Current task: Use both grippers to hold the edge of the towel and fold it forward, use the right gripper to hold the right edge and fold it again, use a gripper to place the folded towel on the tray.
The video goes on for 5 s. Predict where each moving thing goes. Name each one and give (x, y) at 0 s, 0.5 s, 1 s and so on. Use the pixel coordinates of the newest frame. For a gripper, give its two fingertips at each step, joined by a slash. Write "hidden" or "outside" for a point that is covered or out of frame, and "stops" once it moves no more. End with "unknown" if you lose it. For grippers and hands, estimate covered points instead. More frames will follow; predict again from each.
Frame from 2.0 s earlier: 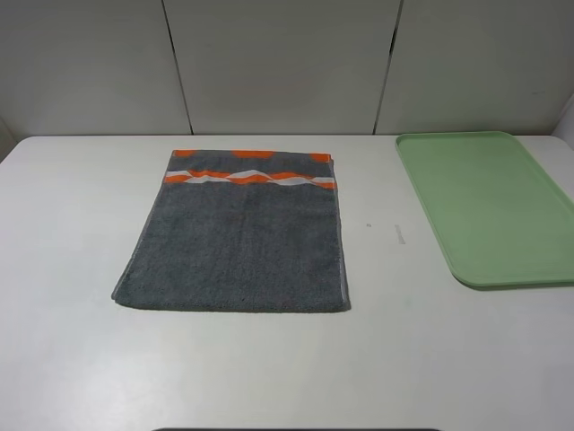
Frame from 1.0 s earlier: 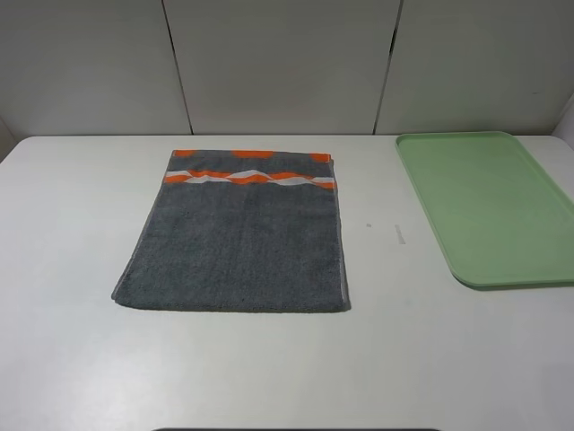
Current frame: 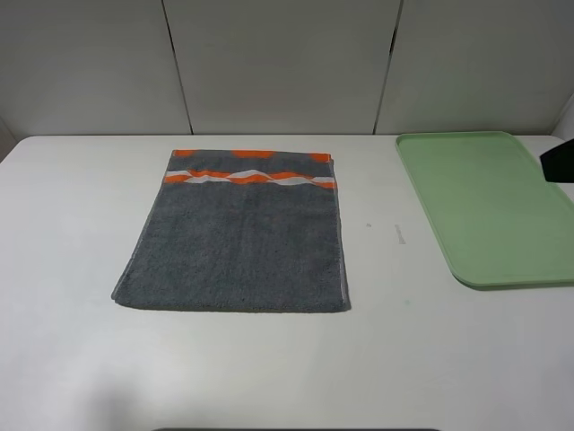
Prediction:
left gripper: outside (46, 306)/(52, 193) (43, 307)/(50, 196) (36, 312)/(46, 201) (45, 326)/(62, 217) (80, 328)/(101, 229) (107, 326)/(126, 238) (124, 324)/(141, 244) (133, 325)/(149, 249) (141, 320)/(156, 248) (142, 311)/(157, 241)
right gripper: outside (375, 251)/(408, 184) (358, 284)/(376, 206) (337, 304)/(341, 223) (325, 295)/(329, 222) (322, 297)/(326, 227) (320, 309)/(324, 241) (320, 319)/(324, 251) (320, 323)/(323, 256) stops

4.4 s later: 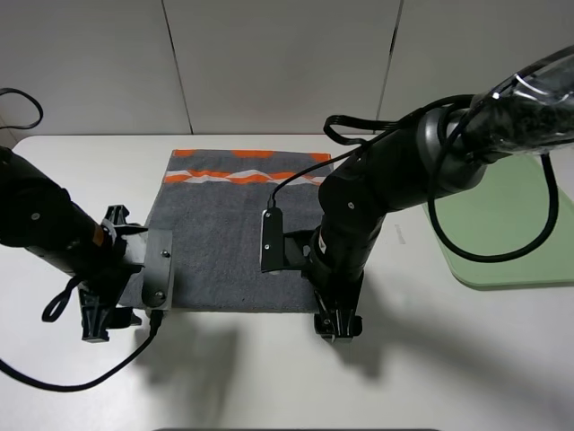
grey towel with orange pattern: (240, 233) (240, 233) (240, 233) (240, 233) (240, 233) (241, 235) (241, 236) (240, 236) (236, 233) (230, 243) (224, 254)
left gripper: (141, 321)/(156, 249) (142, 312)/(156, 241) (145, 311)/(160, 241) (146, 321)/(160, 253) (146, 316)/(155, 268) (146, 305)/(151, 280) (146, 296)/(148, 289) (140, 297)/(142, 290) (117, 288)/(119, 281) (91, 285)/(93, 278) (65, 283)/(67, 275)
right gripper: (319, 324)/(323, 257) (319, 324)/(323, 257) (319, 325)/(323, 258) (318, 327)/(322, 260) (317, 321)/(320, 272) (317, 310)/(318, 283) (317, 301)/(317, 293) (318, 299)/(318, 291) (319, 287)/(319, 279) (324, 286)/(325, 277) (330, 284)/(330, 275)

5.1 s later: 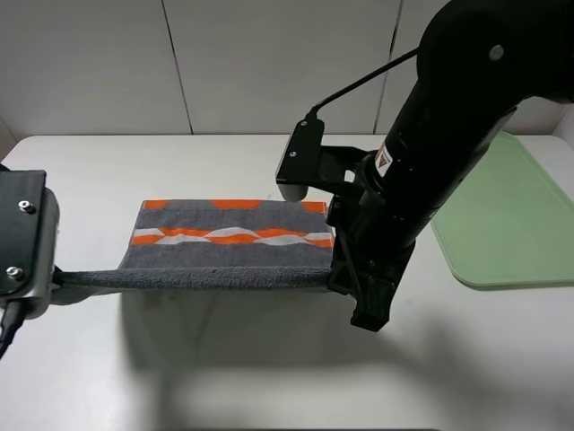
grey towel with orange pattern: (222, 256) (219, 269) (220, 275) (221, 276) (222, 274) (217, 259) (218, 253) (220, 250) (219, 248) (228, 252) (232, 255)
left gripper: (59, 282)/(61, 274) (49, 292)/(51, 283) (66, 288)/(68, 280) (85, 277)/(87, 269) (101, 264)/(103, 256) (111, 230)/(113, 222) (123, 219)/(125, 212) (131, 213)/(133, 206) (131, 208)/(133, 200) (130, 215)/(137, 176) (130, 218)/(139, 160)
right gripper: (331, 284)/(332, 275) (336, 295)/(337, 285) (338, 280)/(339, 271) (334, 258)/(335, 250) (327, 237)/(327, 229) (318, 216)/(318, 208) (312, 207)/(313, 199) (309, 207)/(310, 200) (304, 205)/(306, 197) (305, 213)/(312, 178) (307, 216)/(317, 164)

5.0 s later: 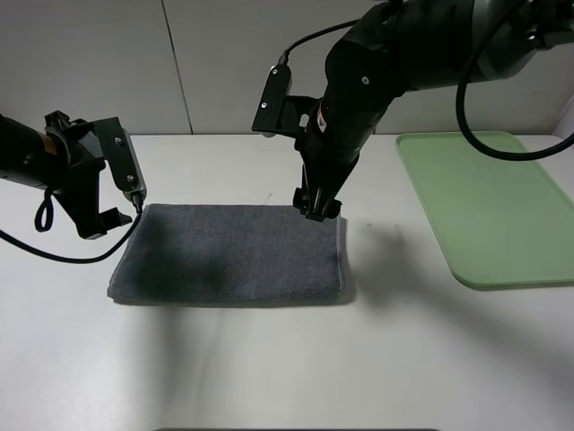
left gripper: (132, 220)/(141, 163) (109, 192)/(115, 131) outside outside outside outside outside outside outside outside outside
right gripper: (307, 217)/(317, 165) (308, 205)/(326, 151) (317, 219)/(350, 162) (301, 234)/(356, 174) (295, 235)/(353, 181) (289, 231)/(349, 186) (283, 227)/(346, 192) (275, 232)/(341, 208) (277, 249)/(341, 233) (297, 250)/(355, 239) (305, 255)/(343, 246)

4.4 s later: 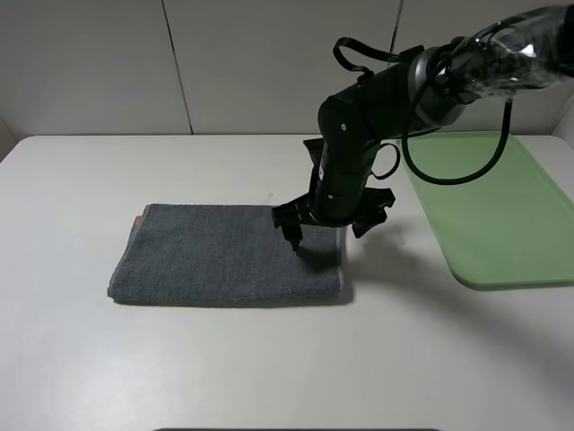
grey towel with orange pattern: (232, 255) (235, 255) (237, 254) (241, 254) (252, 255) (272, 242) (302, 223) (313, 218) (315, 221) (312, 225) (294, 231)
right gripper: (295, 250)/(357, 237) (303, 254)/(345, 245) (311, 258)/(333, 252) (315, 258)/(324, 255) (326, 255)/(334, 251) (339, 215)/(347, 210) (361, 186)/(368, 182) (365, 179)/(372, 175) (359, 182)/(366, 177) (346, 187)/(353, 182) (308, 196)/(315, 193)

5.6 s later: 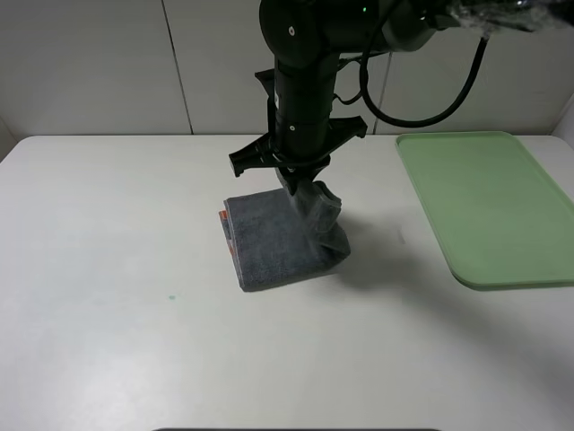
right gripper: (291, 194)/(300, 191) (282, 208)/(291, 205) (273, 208)/(283, 204) (259, 207)/(281, 203) (226, 214)/(295, 202) (249, 221)/(308, 193) (290, 211)/(342, 179) (292, 219)/(340, 187) (294, 227)/(338, 194) (296, 230)/(328, 206) (299, 232)/(317, 219)

